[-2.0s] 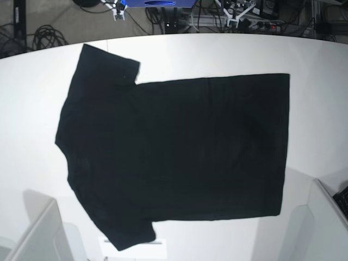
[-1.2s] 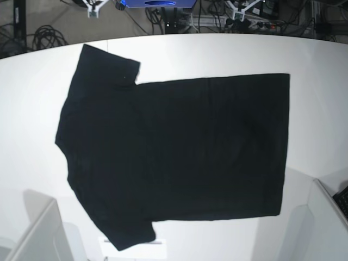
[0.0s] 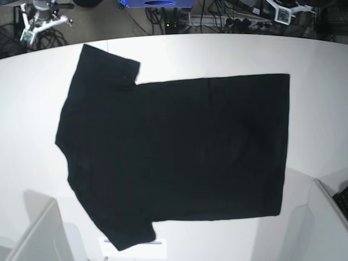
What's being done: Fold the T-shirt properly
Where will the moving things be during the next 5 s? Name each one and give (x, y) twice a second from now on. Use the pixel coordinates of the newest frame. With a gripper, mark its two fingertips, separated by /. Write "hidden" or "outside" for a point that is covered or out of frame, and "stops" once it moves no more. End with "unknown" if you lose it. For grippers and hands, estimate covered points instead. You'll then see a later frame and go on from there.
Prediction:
black T-shirt: (169, 148) (169, 148) (169, 148) (169, 148) (169, 148) (169, 148) (168, 147) (168, 142) (171, 137) (173, 144) (176, 150)
robot's left gripper: (277, 32)/(277, 32) (284, 59)/(284, 59) (310, 77)/(303, 78) (323, 71)/(310, 76) (306, 75)/(292, 78) (293, 80)/(280, 85) (287, 88)/(280, 92) (287, 81)/(286, 81) (286, 81)/(285, 81) (285, 107)/(284, 107) (284, 112)/(284, 113)
robot's right gripper: (39, 31)/(39, 31) (67, 74)/(54, 68) (76, 87)/(61, 79) (88, 77)/(73, 69) (84, 70)/(84, 70) (85, 71)/(85, 71) (86, 71)/(85, 71) (80, 65)/(80, 65) (78, 76)/(78, 75) (76, 114)/(76, 114) (85, 134)/(85, 134)

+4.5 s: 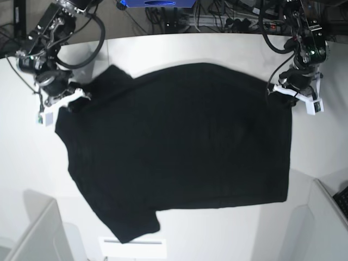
black T-shirt: (173, 144) (176, 150) (175, 161) (176, 164) stops
robot's left gripper: (285, 107)/(284, 107) (284, 112)/(284, 113) (291, 128)/(290, 128) (296, 133)/(295, 133) (298, 141)/(297, 141) (297, 141)/(296, 142) (314, 150)/(294, 164) (323, 109)/(303, 122) (315, 95)/(298, 109) (304, 113)/(287, 127) (292, 125)/(287, 131)
robot's right gripper: (76, 114)/(76, 114) (85, 134)/(85, 134) (95, 160)/(95, 160) (97, 169)/(97, 169) (94, 173)/(94, 173) (95, 171)/(95, 171) (82, 171)/(74, 164) (61, 133)/(53, 119) (71, 132)/(66, 117) stops

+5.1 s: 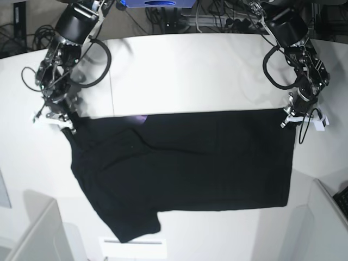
black T-shirt: (176, 165) (176, 165) (174, 143) (174, 121) (174, 108) (175, 104) (177, 101) stops
robot's left gripper: (290, 126)/(288, 127) (290, 126)/(289, 126) (293, 104)/(292, 104) (295, 82)/(293, 82) (295, 68)/(294, 69) (299, 66)/(298, 66) (323, 72)/(300, 80) (336, 103)/(313, 114) (323, 126)/(308, 131) stops
robot's right gripper: (69, 130)/(65, 121) (68, 128)/(68, 127) (60, 104)/(59, 103) (56, 81)/(55, 80) (57, 66)/(57, 65) (60, 62)/(59, 61) (49, 70)/(42, 60) (59, 119)/(50, 109) (75, 159)/(65, 151) (94, 181)/(82, 174) (105, 180)/(91, 176)

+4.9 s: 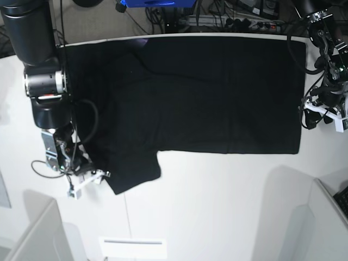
black T-shirt: (177, 101) (177, 101) (177, 101) (177, 101) (177, 101) (177, 101) (177, 101) (177, 102) (177, 101) (177, 98) (178, 91)
robot's left gripper: (323, 124)/(308, 128) (323, 121)/(309, 125) (324, 144)/(306, 152) (307, 149)/(288, 156) (300, 152)/(282, 159) (298, 153)/(291, 156) (290, 155)/(289, 155) (286, 159)/(285, 160) (299, 151)/(299, 151) (306, 146)/(305, 146) (311, 131)/(310, 131)
robot's right gripper: (101, 181)/(87, 175) (113, 179)/(101, 176) (108, 175)/(107, 175) (108, 175)/(108, 175) (109, 175)/(108, 175) (109, 175)/(108, 174) (108, 176)/(107, 176) (103, 180)/(102, 180) (103, 177)/(103, 177) (91, 171)/(90, 171) (73, 153)/(73, 153)

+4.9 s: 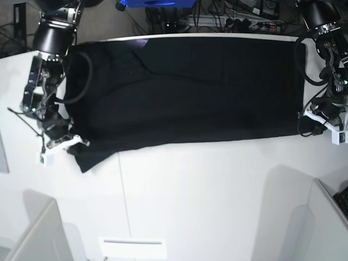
black T-shirt: (178, 93) (177, 84) (176, 79) (177, 74) (179, 72) (179, 71) (179, 72) (179, 72) (180, 77) (185, 105) (189, 121)
robot's left gripper: (313, 135)/(313, 135) (308, 124)/(307, 124) (314, 121)/(313, 121) (312, 101)/(311, 101) (313, 91)/(313, 91) (312, 82)/(311, 82) (318, 81)/(304, 80) (302, 81)/(298, 81) (295, 73)/(295, 73) (294, 103)/(293, 103) (294, 123)/(294, 123)
robot's right gripper: (76, 158)/(75, 157) (61, 141)/(60, 140) (61, 122)/(60, 121) (63, 104)/(62, 104) (69, 90)/(69, 90) (67, 80)/(66, 79) (72, 76)/(62, 71) (76, 79)/(75, 79) (82, 80)/(81, 79) (90, 105)/(89, 105) (96, 132)/(96, 132)

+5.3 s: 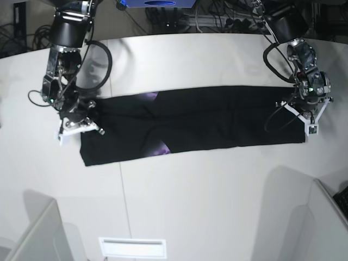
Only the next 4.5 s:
black T-shirt: (189, 122) (188, 118) (188, 118) (188, 118) (188, 118) (197, 116) (204, 115) (199, 115) (188, 116) (184, 116)
robot's left gripper: (296, 115)/(296, 115) (304, 123)/(304, 123) (323, 107)/(321, 108) (317, 105)/(299, 112) (302, 116)/(289, 121) (307, 116)/(305, 116) (319, 118)/(318, 118) (296, 123)/(294, 123) (253, 129)/(251, 129) (221, 128)/(219, 128)
robot's right gripper: (94, 130)/(93, 130) (92, 134)/(91, 134) (97, 128)/(96, 128) (98, 125)/(97, 125) (98, 120)/(98, 120) (101, 116)/(101, 116) (109, 114)/(109, 114) (88, 119)/(88, 119) (85, 118)/(85, 118) (85, 118)/(85, 118)

